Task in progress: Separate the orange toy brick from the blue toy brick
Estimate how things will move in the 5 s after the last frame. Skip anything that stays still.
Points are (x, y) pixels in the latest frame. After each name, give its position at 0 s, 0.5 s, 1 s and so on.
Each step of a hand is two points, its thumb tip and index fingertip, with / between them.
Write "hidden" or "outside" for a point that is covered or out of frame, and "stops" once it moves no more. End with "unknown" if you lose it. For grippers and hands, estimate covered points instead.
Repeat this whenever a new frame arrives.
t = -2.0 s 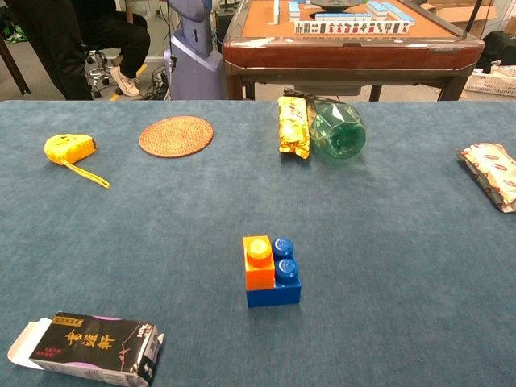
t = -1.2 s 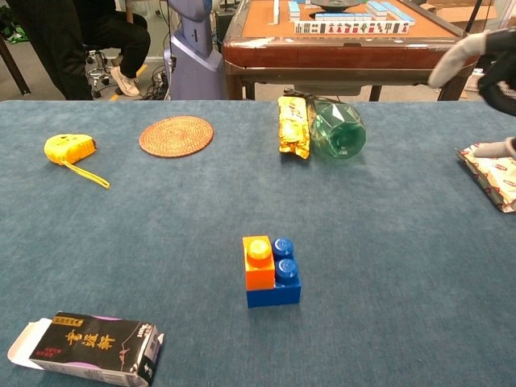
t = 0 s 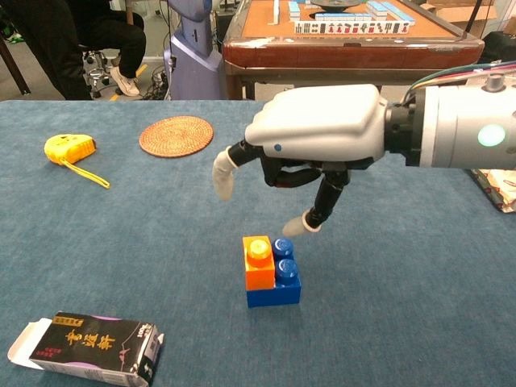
orange toy brick: (259, 263) (259, 263) (259, 263) (254, 263) (252, 263) (251, 263) (251, 263) (250, 263) (253, 258) (262, 221) (300, 126)
blue toy brick: (272, 277) (272, 277) (272, 277) (268, 277) (265, 280) (264, 281) (264, 281) (264, 281) (265, 278) (269, 245) (299, 156)
right robot hand: (285, 231)/(224, 197) (284, 250)/(229, 227) (293, 268)/(212, 229) (286, 274)/(202, 231) (266, 277)/(179, 227) (268, 278)/(186, 232) (273, 271)/(210, 240) (267, 267)/(220, 248) (269, 264)/(238, 249) (277, 227)/(252, 208) (311, 136)/(293, 111)

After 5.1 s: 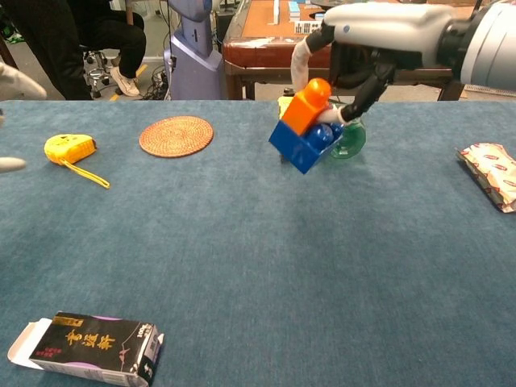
orange toy brick: (307, 107) (314, 42) (290, 14) (253, 16) (229, 31) (218, 43) (215, 48) (210, 52) (210, 55) (214, 59) (234, 67)
blue toy brick: (306, 139) (307, 79) (283, 54) (245, 57) (220, 71) (209, 81) (207, 87) (207, 94) (206, 96) (202, 100) (201, 122)
left robot hand: (23, 164)/(44, 95) (110, 112)/(118, 49) (167, 91)/(161, 35) (187, 90)/(172, 41) (190, 95)/(176, 49) (192, 99)/(182, 56) (196, 103)/(183, 65) (200, 105)/(184, 69) (201, 105)/(184, 69) (199, 109)/(183, 74) (199, 131)/(187, 94)
right robot hand: (318, 118)/(301, 92) (323, 56)/(308, 27) (297, 29)/(288, 0) (258, 29)/(258, 1) (230, 43)/(234, 10) (219, 53)/(225, 23) (216, 56)/(222, 28) (210, 60)/(220, 33) (210, 64)/(221, 36) (213, 63)/(223, 35) (234, 70)/(242, 44)

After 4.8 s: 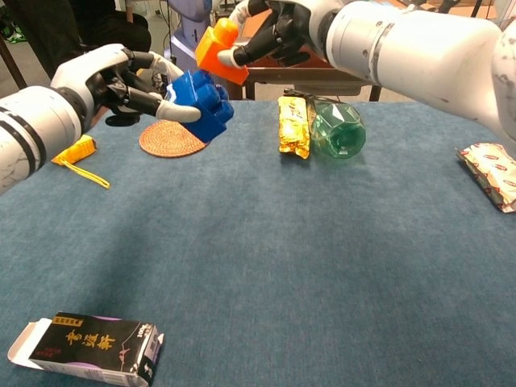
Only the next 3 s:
orange toy brick: (221, 54) (261, 93) (309, 155) (328, 172) stops
blue toy brick: (200, 106) (204, 155) (241, 207) (256, 210) (251, 210) stops
left robot hand: (198, 114)/(183, 78) (201, 165)/(194, 125) (197, 179)/(192, 106) (166, 174)/(168, 91) outside outside outside
right robot hand: (220, 56)/(231, 31) (263, 99)/(264, 68) (310, 133)/(292, 80) (368, 129)/(347, 82) outside outside outside

